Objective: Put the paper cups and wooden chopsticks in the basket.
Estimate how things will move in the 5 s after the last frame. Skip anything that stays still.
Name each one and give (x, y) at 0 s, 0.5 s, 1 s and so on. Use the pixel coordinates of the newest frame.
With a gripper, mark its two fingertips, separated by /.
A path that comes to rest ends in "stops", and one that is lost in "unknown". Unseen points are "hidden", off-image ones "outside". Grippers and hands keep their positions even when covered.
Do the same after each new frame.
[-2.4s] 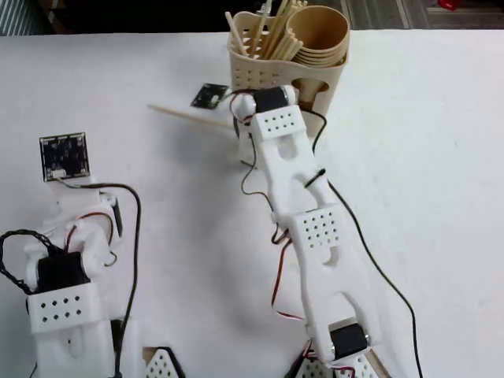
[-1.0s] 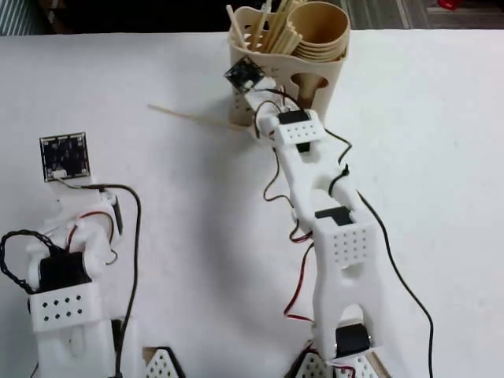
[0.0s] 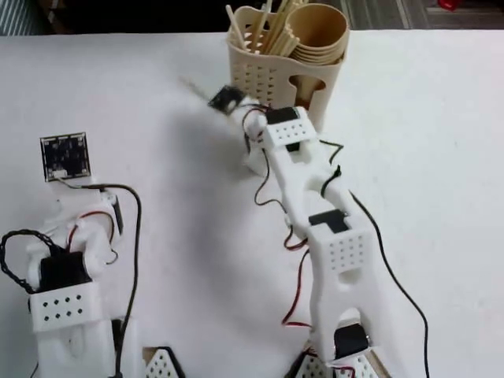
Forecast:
wooden chopstick: (225, 115) (225, 114) (224, 114) (219, 121) (240, 165) (262, 188) (264, 192) (263, 192) (263, 195) (238, 131) (223, 93)
right gripper: (250, 144)/(257, 138) (249, 141)/(256, 135) (247, 139)/(254, 132) (247, 148)/(254, 141) (264, 188)/(271, 181) (283, 201)/(296, 192) (246, 191)/(264, 177) (226, 184)/(244, 171) (231, 180)/(239, 174) (224, 127)/(232, 121) (233, 67)/(242, 62)

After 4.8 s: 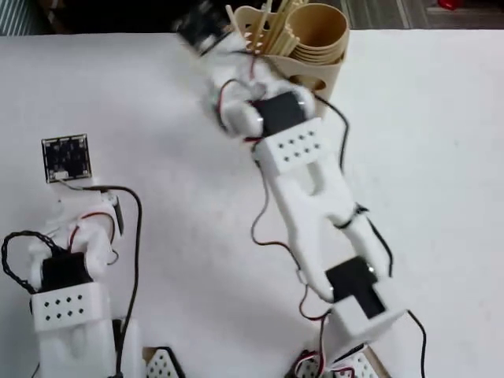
wooden chopstick: (223, 93) hidden (245, 41) stops
left gripper: (97, 210)/(106, 208) (97, 210)/(106, 208) (97, 210)/(106, 208) (99, 212)/(108, 209) (106, 213)/(115, 211) (120, 215)/(129, 214) (134, 217)/(143, 217) (137, 219)/(147, 220) (137, 219)/(147, 219) (133, 210)/(143, 210) (138, 225)/(147, 226)
right gripper: (220, 95)/(228, 90) (254, 24)/(262, 20) (255, 31)/(267, 27) (278, 57)/(296, 52) (297, 98)/(320, 91) (307, 161)/(336, 152) (312, 218)/(342, 211) (320, 232)/(349, 229) (327, 238)/(353, 238) (323, 255)/(346, 250) (323, 256)/(346, 251)

